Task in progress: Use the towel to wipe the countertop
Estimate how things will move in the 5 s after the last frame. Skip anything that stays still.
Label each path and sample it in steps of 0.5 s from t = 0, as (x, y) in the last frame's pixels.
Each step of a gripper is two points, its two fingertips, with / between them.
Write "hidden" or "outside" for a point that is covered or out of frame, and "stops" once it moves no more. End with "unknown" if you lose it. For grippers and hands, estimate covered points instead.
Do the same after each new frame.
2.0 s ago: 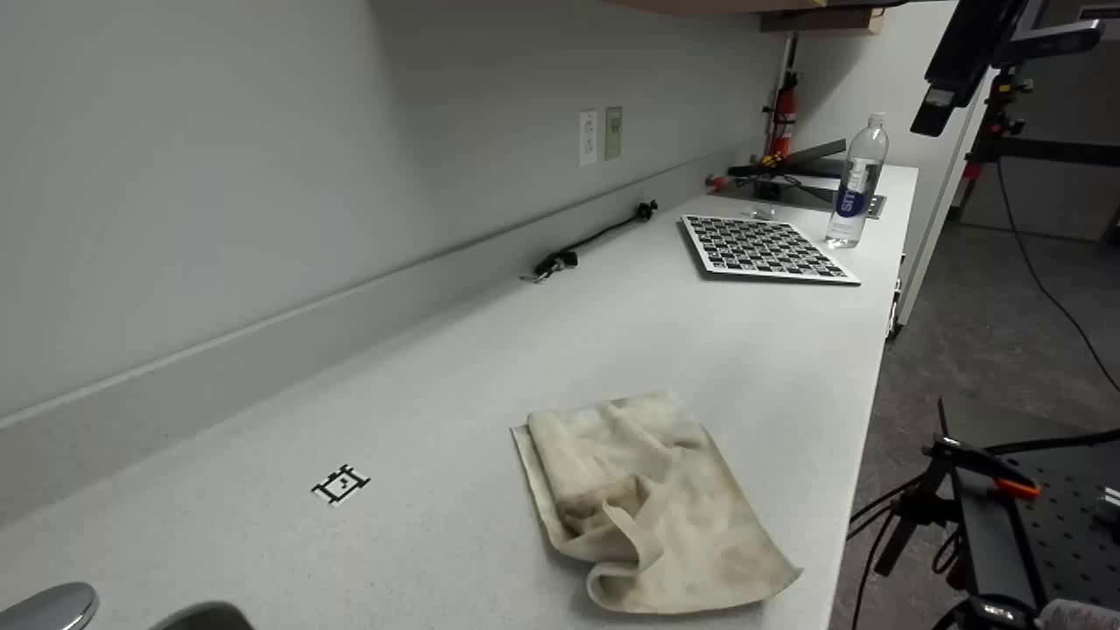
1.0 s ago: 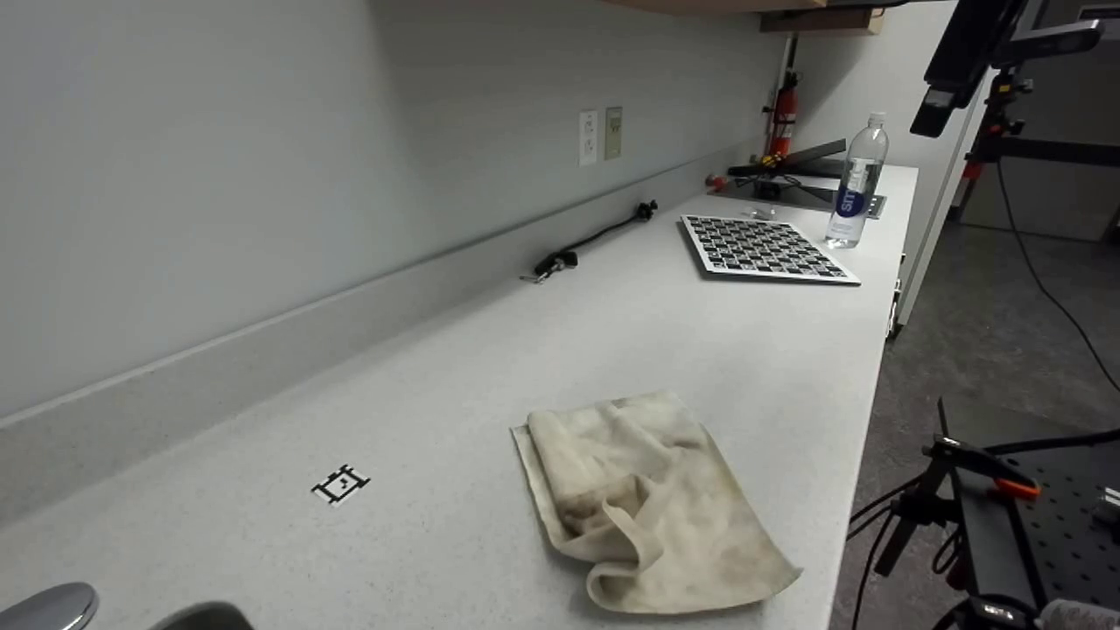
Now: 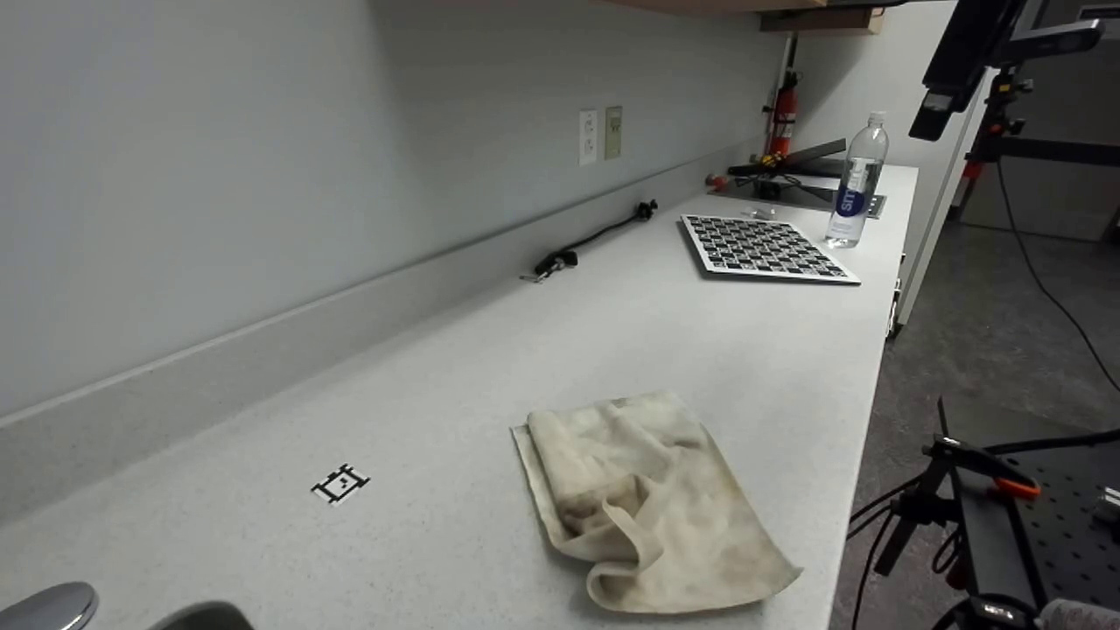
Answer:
gripper: (951, 107)/(925, 134) (902, 84)/(882, 101) (809, 70)/(786, 78) (808, 70)/(785, 79) (793, 149)/(778, 170) (769, 225)/(766, 262) (722, 282)/(714, 332) (718, 292)/(711, 344) (701, 362)/(696, 415) (661, 392)/(644, 440) (667, 397)/(645, 439)

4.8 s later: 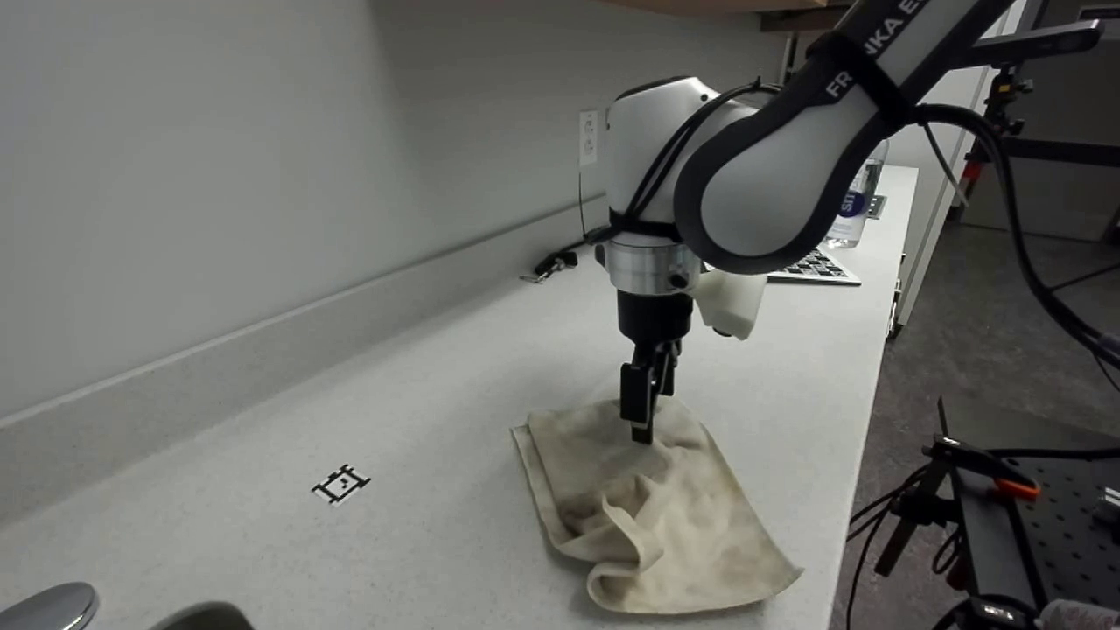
stained beige towel: (649, 504) (649, 505) (649, 505) (643, 500) (653, 518) (675, 551) (669, 567) stops
gripper: (663, 395)/(643, 439) (669, 404)/(647, 441) (653, 412)/(643, 425) (612, 401)/(611, 402) (623, 445)/(622, 446) (668, 519)/(668, 521) (674, 554)/(683, 592) (661, 516)/(683, 604) (652, 498)/(666, 563) (690, 532)/(693, 549) (741, 571)/(741, 572)

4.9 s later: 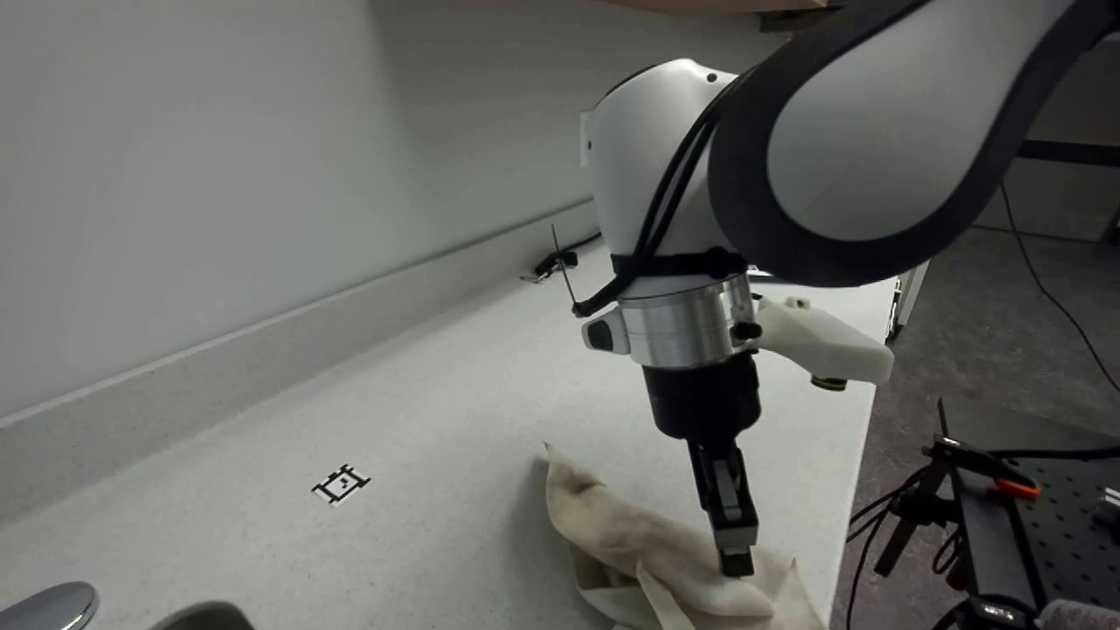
stained beige towel: (669, 567) (654, 562) (640, 557) (614, 539) (546, 468) (493, 413) (457, 394) (491, 449) (526, 504) (587, 527) (599, 512)
gripper: (736, 567)/(736, 567) (714, 574)/(714, 575) (648, 576)/(648, 576) (604, 546)/(604, 547) (541, 452)/(540, 452) (496, 394)/(496, 395) (466, 379)/(466, 379) (459, 412)/(458, 413) (516, 478)/(516, 478) (606, 509)/(606, 510) (601, 489)/(601, 490)

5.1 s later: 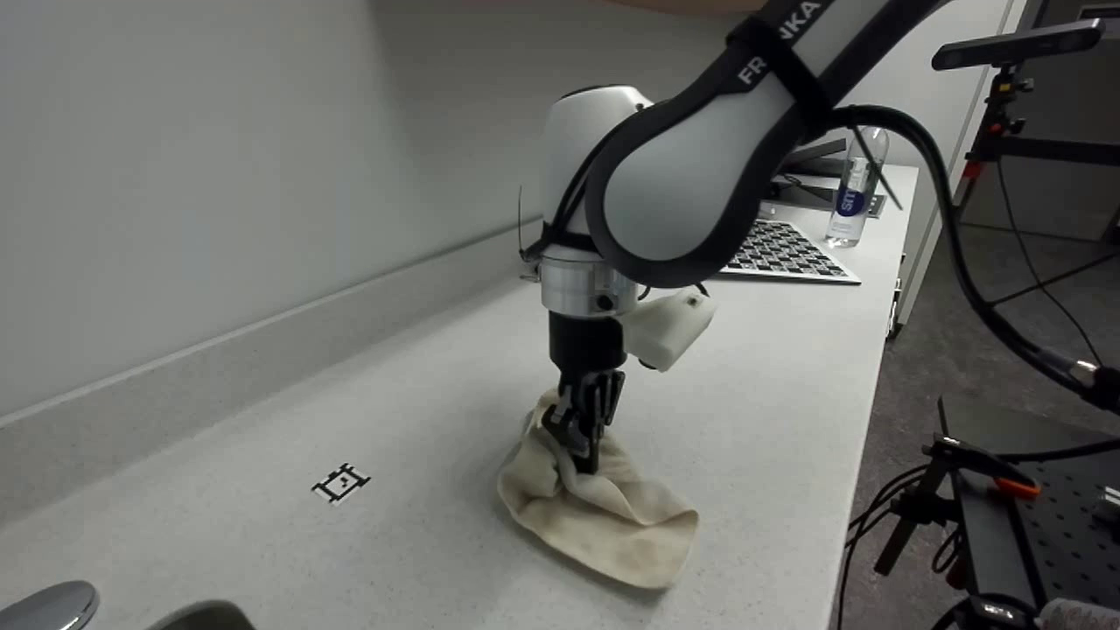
stained beige towel: (590, 500) (517, 439) (453, 403) (447, 432) (446, 467) (550, 519) (641, 545) (632, 529) (599, 514) stops
gripper: (587, 471)/(587, 472) (521, 415)/(521, 416) (467, 391)/(466, 391) (449, 395)/(448, 396) (462, 442)/(461, 442) (538, 488)/(537, 488) (654, 518)/(654, 519) (625, 491)/(625, 492) (554, 435)/(554, 435) (547, 435)/(546, 435) (565, 412)/(565, 412)

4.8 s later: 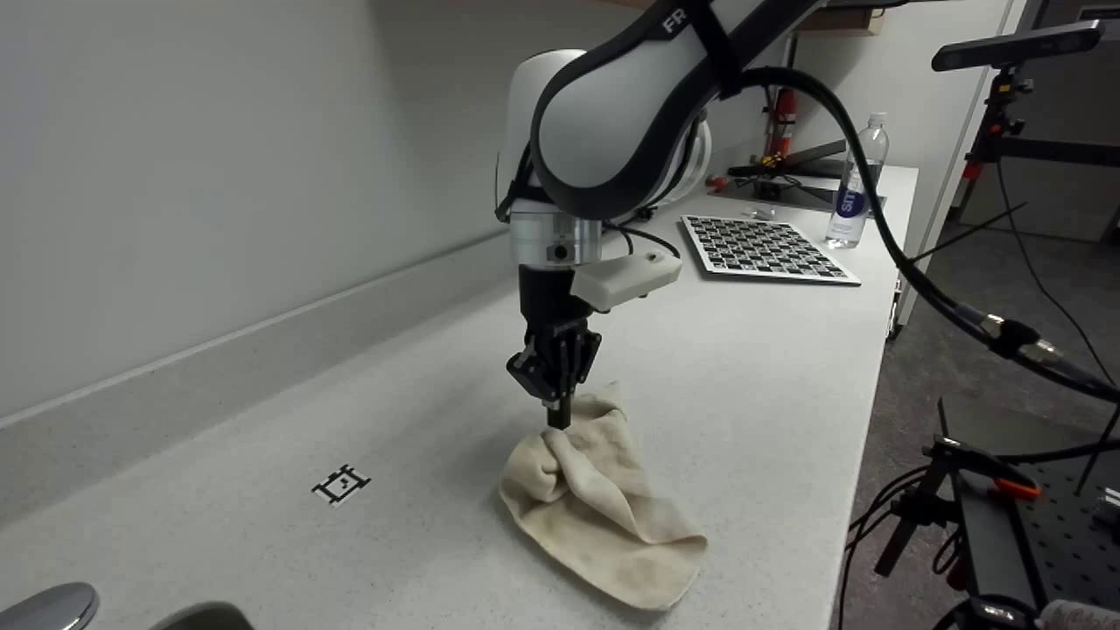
stained beige towel: (597, 506) (597, 507) (597, 509) (573, 497) (549, 485) (501, 431) (467, 405) (449, 394) (440, 384) (437, 369) (439, 352)
gripper: (560, 424)/(560, 424) (581, 410)/(580, 410) (615, 474)/(615, 475) (614, 482)/(613, 482) (568, 460)/(568, 461) (519, 409)/(519, 410) (482, 390)/(481, 390) (466, 381)/(465, 381) (457, 373)/(457, 373) (455, 360)/(454, 360) (457, 342)/(457, 343)

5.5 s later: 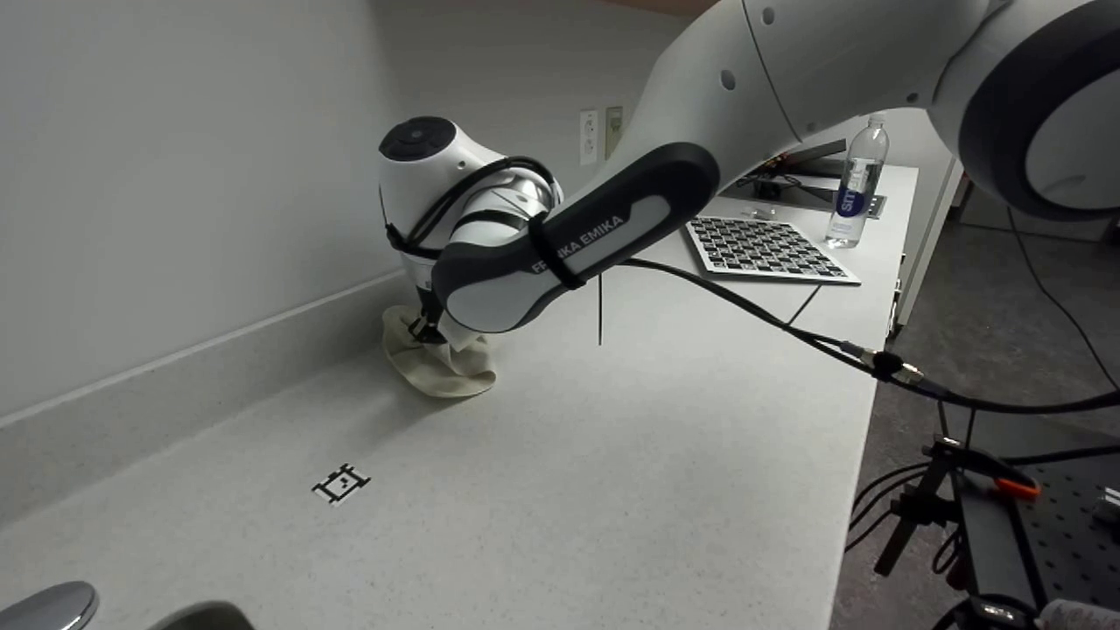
stained beige towel: (441, 348) (439, 361) (437, 373) stops
gripper: (459, 341)/(459, 341) (458, 357)/(458, 357) (456, 358)/(455, 359) (456, 348)/(455, 348) (458, 344)/(458, 344) (496, 382)/(495, 382) (584, 398)/(583, 398) (640, 355)/(640, 355) (676, 309)/(670, 320) (684, 268)/(662, 299) (676, 244)/(643, 276)

